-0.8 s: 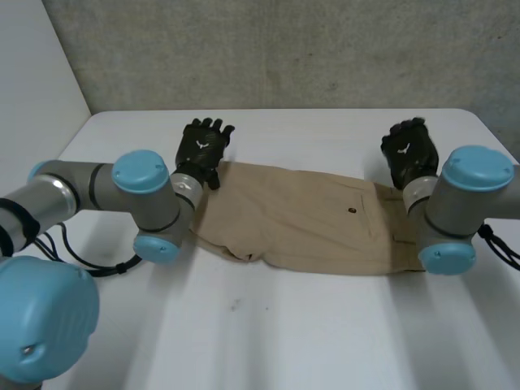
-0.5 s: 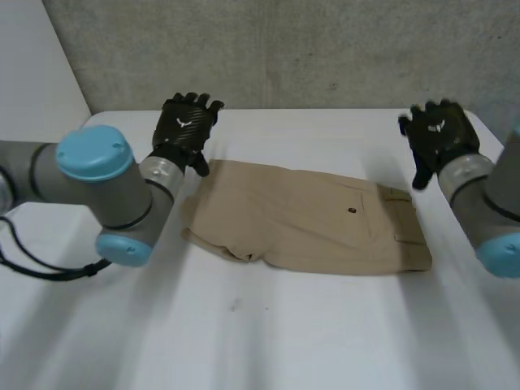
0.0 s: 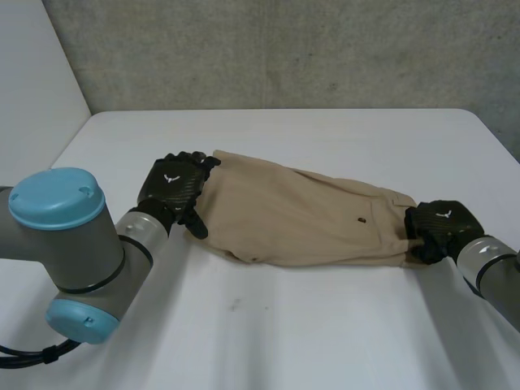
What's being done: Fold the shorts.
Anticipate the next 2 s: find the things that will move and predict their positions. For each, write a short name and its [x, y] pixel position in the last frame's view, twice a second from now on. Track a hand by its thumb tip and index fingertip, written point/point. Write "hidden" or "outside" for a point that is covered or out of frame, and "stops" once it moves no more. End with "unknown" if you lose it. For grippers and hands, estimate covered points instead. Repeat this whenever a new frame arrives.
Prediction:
tan shorts: [299, 215] [304, 218] [302, 228] [296, 244] [298, 246]
left robot hand: [203, 236]/[219, 162] [200, 232]/[215, 155] [202, 214]/[218, 133] [233, 224]/[241, 148] [267, 273]/[266, 208]
right robot hand: [413, 250]/[409, 228] [311, 236]/[305, 218] [264, 216]/[248, 176] [303, 224]/[278, 154] [328, 258]/[311, 202]

